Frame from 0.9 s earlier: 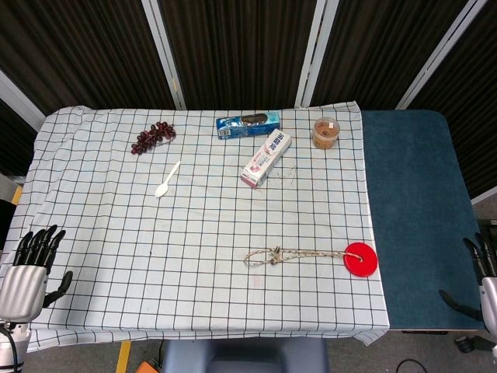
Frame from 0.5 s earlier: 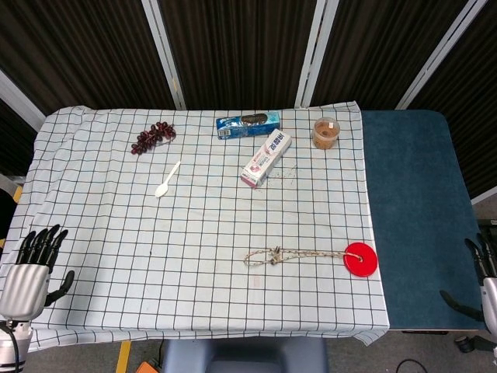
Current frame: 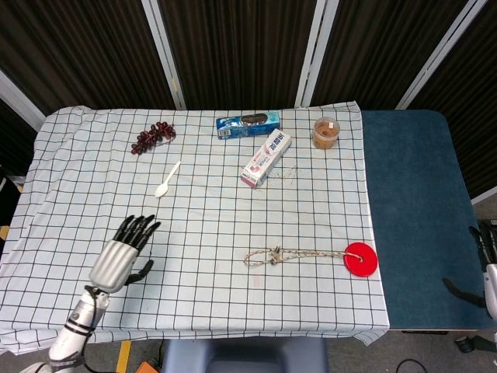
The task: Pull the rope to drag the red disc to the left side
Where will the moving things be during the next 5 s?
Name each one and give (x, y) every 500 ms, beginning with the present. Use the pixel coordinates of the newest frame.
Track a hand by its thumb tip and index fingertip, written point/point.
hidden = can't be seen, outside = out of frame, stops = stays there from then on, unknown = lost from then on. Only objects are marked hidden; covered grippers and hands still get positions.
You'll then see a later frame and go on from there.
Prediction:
red disc: (360, 259) (360, 259) (360, 259) (360, 259) (360, 259) (360, 259) (360, 259) (276, 250) (174, 240) (130, 239) (130, 239)
knotted beige rope: (295, 255) (295, 255) (295, 255) (295, 255) (295, 255) (295, 255) (294, 254) (209, 242) (104, 232) (68, 233) (103, 234)
left robot hand: (151, 261)/(160, 223) (209, 262)/(225, 229) (235, 269)/(252, 238) (247, 269)/(266, 239) (252, 266)/(268, 242) (251, 262)/(259, 249) (247, 255)/(250, 249) (155, 236)/(156, 231) (57, 223)/(55, 217) outside (94, 211)/(94, 207)
right robot hand: (443, 279)/(470, 228) (454, 281)/(483, 230) (457, 280)/(488, 229) (462, 281)/(493, 231) (468, 282)/(495, 233) (467, 282)/(495, 232) (465, 281)/(495, 232) (456, 282)/(484, 232) (445, 283)/(471, 233) (440, 284)/(465, 234) (441, 284)/(466, 233)

